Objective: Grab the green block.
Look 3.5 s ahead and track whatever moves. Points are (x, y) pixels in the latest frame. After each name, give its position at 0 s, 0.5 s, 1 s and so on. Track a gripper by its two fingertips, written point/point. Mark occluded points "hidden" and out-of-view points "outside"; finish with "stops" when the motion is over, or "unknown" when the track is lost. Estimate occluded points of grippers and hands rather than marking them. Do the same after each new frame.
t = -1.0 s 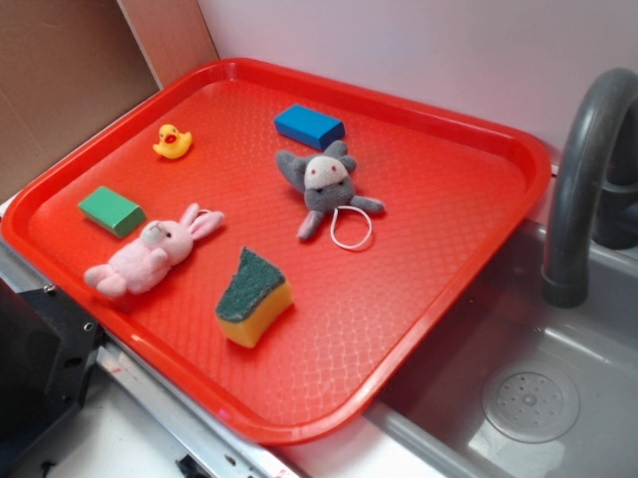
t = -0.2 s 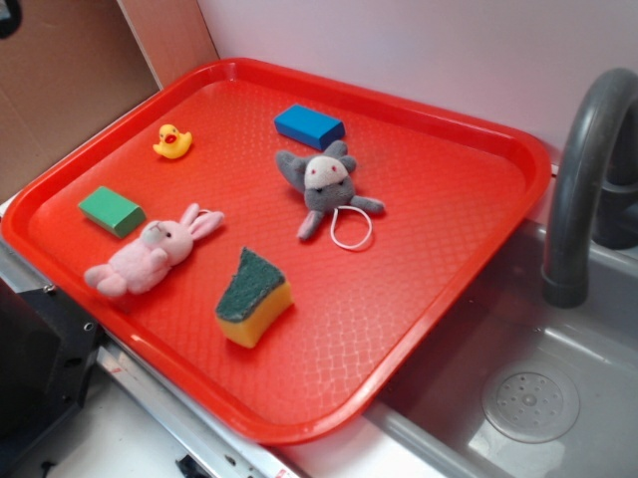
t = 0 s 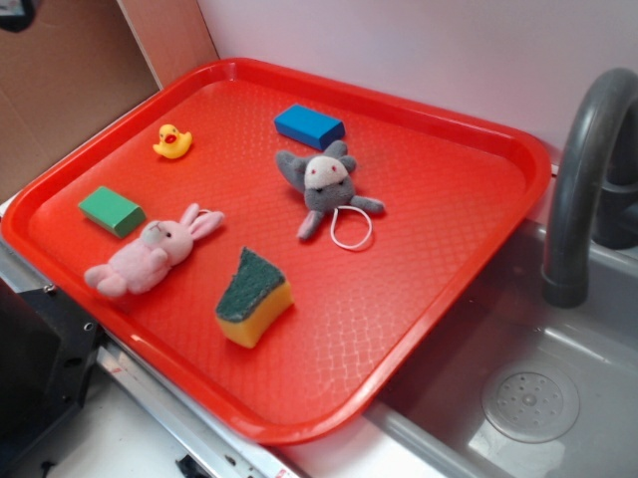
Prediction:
green block: (112, 211) (112, 211) (112, 211) (112, 211) (116, 210) (126, 208) (141, 149) (158, 77)
pink plush bunny: (151, 253) (151, 253) (151, 253) (151, 253) (155, 250) (167, 244) stops
robot's right gripper: outside/(31, 17) (133, 62)/(86, 103) (126, 138)/(73, 171) (113, 180)/(59, 215) (121, 199)/(73, 239) (127, 201)/(97, 232) (122, 114)/(118, 150) (122, 73)/(150, 102)

